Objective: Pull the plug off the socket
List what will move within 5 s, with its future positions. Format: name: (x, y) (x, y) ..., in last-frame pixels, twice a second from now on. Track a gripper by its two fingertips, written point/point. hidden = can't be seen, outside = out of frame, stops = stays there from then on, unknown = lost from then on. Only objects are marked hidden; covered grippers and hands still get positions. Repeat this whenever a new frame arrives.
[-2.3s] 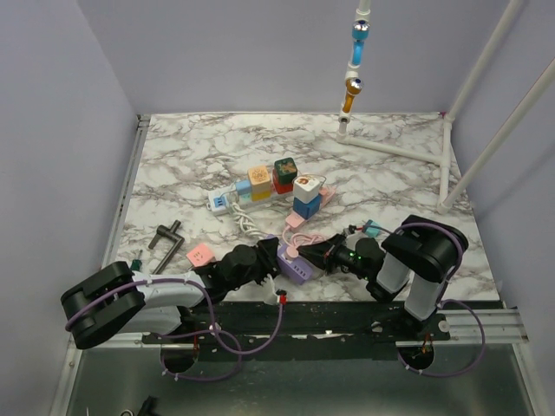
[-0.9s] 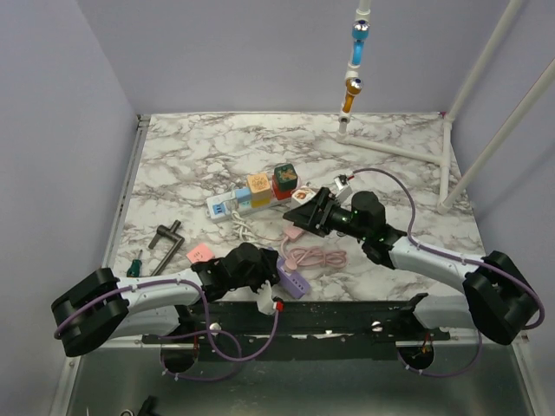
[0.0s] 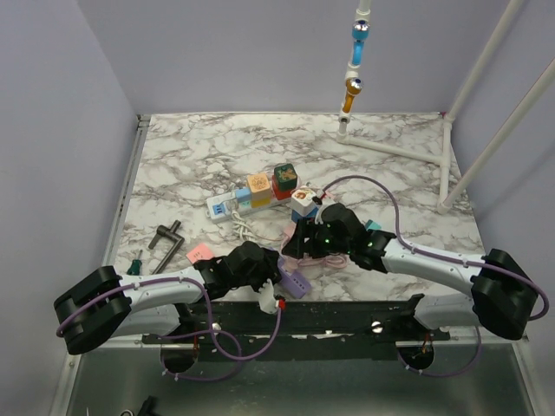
purple power strip: (288, 274) (288, 273) (288, 270) (288, 265) (287, 263) (287, 261) (289, 259) (288, 262) (283, 270) (283, 271) (284, 265)
round pink plug: (290, 264) (290, 264) (290, 260) (290, 256) (290, 253) (292, 252) (294, 251) (293, 253) (288, 261) (288, 260) (290, 253)
coiled pink cable: (319, 259) (319, 259) (319, 256) (319, 254) hidden hidden (323, 245) (321, 249) (317, 258) (317, 260) (319, 254)
robot's left gripper: (278, 256)/(273, 262) (278, 254)/(273, 260) (277, 248)/(272, 254) (277, 244)/(272, 250) (275, 243)/(270, 249) (279, 238)/(274, 243) (281, 237)/(275, 241) (283, 236)/(278, 240) (273, 252)/(267, 256) (275, 250)/(270, 256) (276, 245)/(272, 252)
robot's right gripper: (283, 251)/(300, 249) (282, 255)/(298, 253) (282, 255)/(298, 253) (283, 257)/(297, 255) (281, 255)/(292, 254) (289, 249)/(296, 250) (292, 248)/(299, 251) (296, 246)/(303, 248) (310, 232)/(311, 232) (307, 236)/(320, 228) (299, 247)/(311, 230)

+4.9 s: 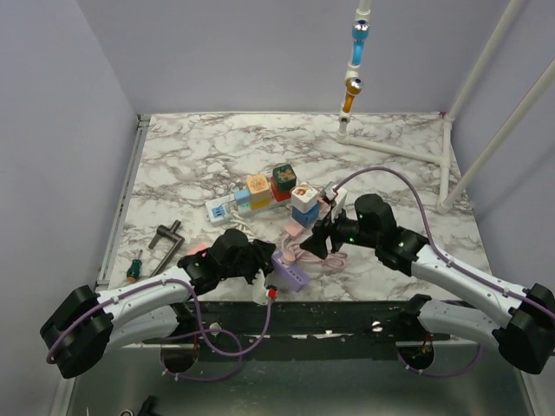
purple power strip: (284, 268) (282, 265) (280, 264) (277, 263) (276, 267) (277, 266) (278, 267) (277, 268) (276, 276) stops
round pink plug: (289, 257) (288, 253) (285, 252) (283, 251) (280, 255) (281, 255) (282, 256) (281, 257) (280, 264) stops
coiled pink cable: (318, 257) (314, 255) (309, 256) (304, 257) (301, 266) (302, 272) (301, 276) (299, 277) (306, 279) stops
robot's left gripper: (275, 248)/(271, 255) (272, 241)/(269, 249) (271, 243)/(268, 251) (271, 245)/(267, 252) (269, 248)/(265, 256) (270, 247)/(266, 254) (271, 245)/(267, 251) (270, 247)/(266, 252) (269, 255)/(265, 262) stops
robot's right gripper: (300, 245)/(311, 230) (302, 240)/(315, 222) (295, 253)/(305, 231) (290, 255)/(296, 237) (286, 256)/(288, 250) (289, 255)/(289, 254) (291, 250)/(292, 249) (291, 254)/(292, 253) (289, 247)/(304, 230) (291, 256)/(304, 236) (288, 265)/(296, 245)

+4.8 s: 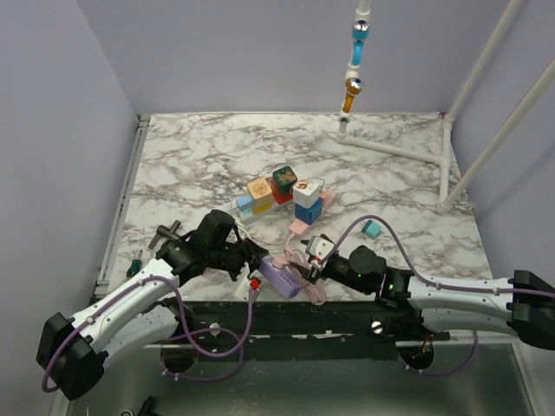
purple power strip: (277, 274) (274, 275) (271, 275) (272, 273) (275, 272) (276, 273) (277, 273) (277, 277) (276, 285) (273, 287) (269, 288)
coiled pink cable: (306, 280) (306, 281) (306, 280) (307, 280) (307, 281) (308, 282) (309, 282) (310, 283) (310, 284) (304, 288) (297, 293)
pink strip with white and blue cubes: (308, 205) (308, 205) (307, 207) (307, 207) (307, 206) (307, 206) (308, 207) (307, 210) (306, 214) stops
robot's left gripper: (268, 255)/(263, 263) (269, 255)/(264, 263) (267, 256)/(261, 264) (270, 253)/(264, 260) (271, 251)/(266, 258) (271, 253)/(266, 260) (271, 255)/(266, 261) (274, 255)/(268, 261) (272, 260)/(266, 265) (265, 272)/(259, 277) (259, 269)/(253, 274)
robot's right gripper: (290, 262)/(300, 242) (283, 268)/(289, 248) (278, 259)/(279, 258) (281, 256)/(283, 253) (283, 254)/(285, 251) (283, 255)/(285, 252) (284, 256)/(285, 253) (287, 258)/(289, 255) (286, 261)/(303, 242) (289, 248)/(312, 231) (282, 268)/(301, 256)

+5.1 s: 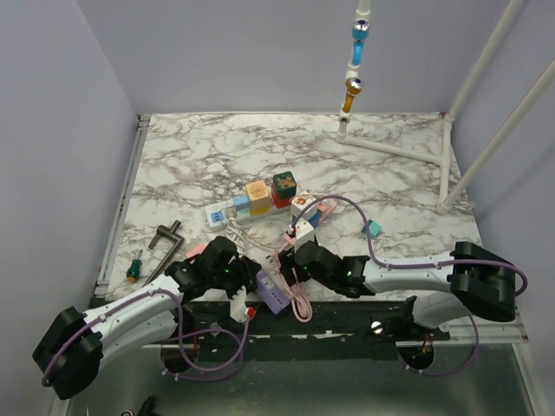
purple power strip: (268, 289) (268, 273) (267, 261) (263, 270) (267, 272) (275, 269) stops
round pink plug: (277, 258) (281, 255) (287, 250) (294, 242) (296, 240) (296, 240) (296, 240) hidden hidden (294, 240) hidden
coiled pink cable: (295, 295) (304, 286) (312, 276) (319, 263) (321, 258) (322, 257) (323, 257) (323, 257) hidden (325, 257) (325, 257)
pink strip with white and blue cubes: (306, 216) (306, 215) (305, 215) (308, 206) stops
robot's left gripper: (259, 267)/(253, 273) (259, 252)/(254, 260) (253, 246)/(250, 253) (248, 256)/(245, 263) (262, 255)/(258, 262) (272, 246)/(261, 271) (233, 205)/(240, 238) (203, 175)/(222, 201) (196, 182)/(215, 205) (186, 185)/(206, 203) (188, 188)/(207, 207)
robot's right gripper: (281, 268)/(299, 256) (308, 238)/(319, 234) (294, 258)/(313, 249) (299, 261)/(311, 256) (303, 245)/(328, 236) (298, 236)/(324, 226) (280, 240)/(303, 227) (260, 260)/(278, 244) (254, 234)/(278, 216) (249, 213)/(272, 200) (244, 209)/(267, 197)

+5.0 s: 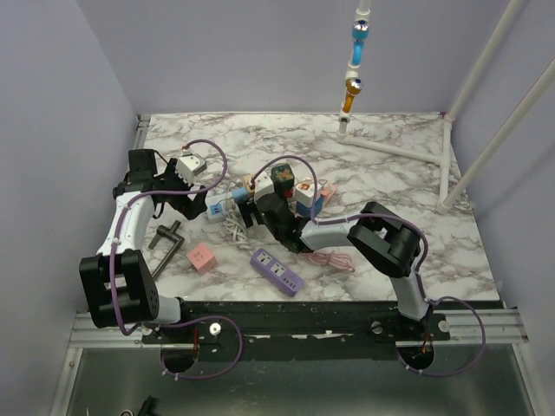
purple power strip: (277, 272) (277, 271) (277, 271) (279, 273) (284, 276) (284, 276) (284, 276) (286, 275) (293, 267) stops
beige and yellow cube adapter: (255, 190) (254, 189) (254, 188) (255, 184) (257, 177) (255, 170) (259, 180) (261, 204) (274, 193) (259, 230) (250, 245)
light blue charger plug: (239, 195) (238, 193) (238, 193) (239, 189) (243, 184) (240, 178) (245, 191) (250, 224) (262, 215) (254, 255) (249, 271)
robot's left gripper: (188, 188)/(207, 207) (190, 193)/(207, 215) (191, 192)/(206, 215) (194, 191)/(208, 215) (190, 184)/(198, 215) (199, 188)/(201, 219) (196, 164)/(206, 198) (214, 191)/(226, 229) (213, 188)/(226, 227) (232, 211)/(236, 253) (240, 217)/(239, 258)
robot's right gripper: (244, 209)/(267, 196) (244, 205)/(264, 196) (241, 200)/(263, 191) (245, 203)/(263, 194) (245, 195)/(263, 188) (242, 196)/(260, 189) (244, 195)/(262, 185) (258, 227)/(274, 210) (263, 212)/(281, 192) (262, 260)/(272, 238) (258, 261)/(264, 236)

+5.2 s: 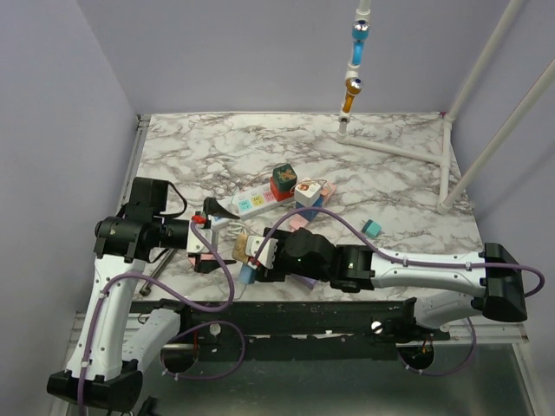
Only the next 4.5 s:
beige and yellow cube adapter: (248, 249) (246, 249) (246, 249) (248, 249) (249, 247) (249, 248) (249, 251) (250, 250) (254, 240) (261, 223)
light blue charger plug: (247, 275) (244, 275) (242, 275) (244, 273) (245, 270) (244, 273) (244, 276) (245, 275) (247, 264) (250, 246)
robot's left gripper: (241, 219)/(238, 260) (245, 229)/(236, 268) (244, 239)/(238, 261) (244, 238)/(239, 261) (244, 232)/(240, 255) (243, 237)/(238, 261) (244, 237)/(238, 261) (244, 235)/(239, 260) (245, 232)/(241, 258) (240, 212)/(244, 254)
robot's right gripper: (258, 262)/(263, 238) (254, 260)/(258, 235) (254, 263)/(257, 238) (255, 265)/(262, 237) (260, 272)/(271, 238) (263, 269)/(276, 232) (258, 275)/(267, 237) (246, 272)/(256, 236) (248, 259)/(256, 233) (263, 231)/(276, 211)

